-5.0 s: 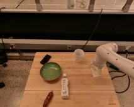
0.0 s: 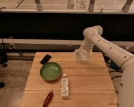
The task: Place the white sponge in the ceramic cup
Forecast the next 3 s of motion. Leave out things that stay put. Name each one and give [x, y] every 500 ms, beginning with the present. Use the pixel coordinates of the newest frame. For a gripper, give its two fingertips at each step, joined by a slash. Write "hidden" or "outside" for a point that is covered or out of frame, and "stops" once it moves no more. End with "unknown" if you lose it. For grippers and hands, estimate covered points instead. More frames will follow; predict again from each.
white sponge: [84, 55] [83, 52] [83, 49] [81, 48] [80, 49] [80, 50] [79, 51]
robot's right gripper: [83, 54]/[82, 54] [82, 51]/[81, 50] [81, 49]/[80, 48] [81, 49]/[78, 47] [83, 50]/[74, 45] [84, 51]/[74, 44] [86, 50]/[75, 44]

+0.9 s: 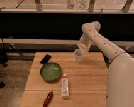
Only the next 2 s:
white sponge: [84, 49] [82, 48] [81, 48] [80, 49] [80, 51]
robot's right gripper: [81, 49]/[81, 48] [80, 48]/[79, 48] [83, 50]/[75, 46] [84, 51]/[74, 44] [85, 51]/[74, 44]

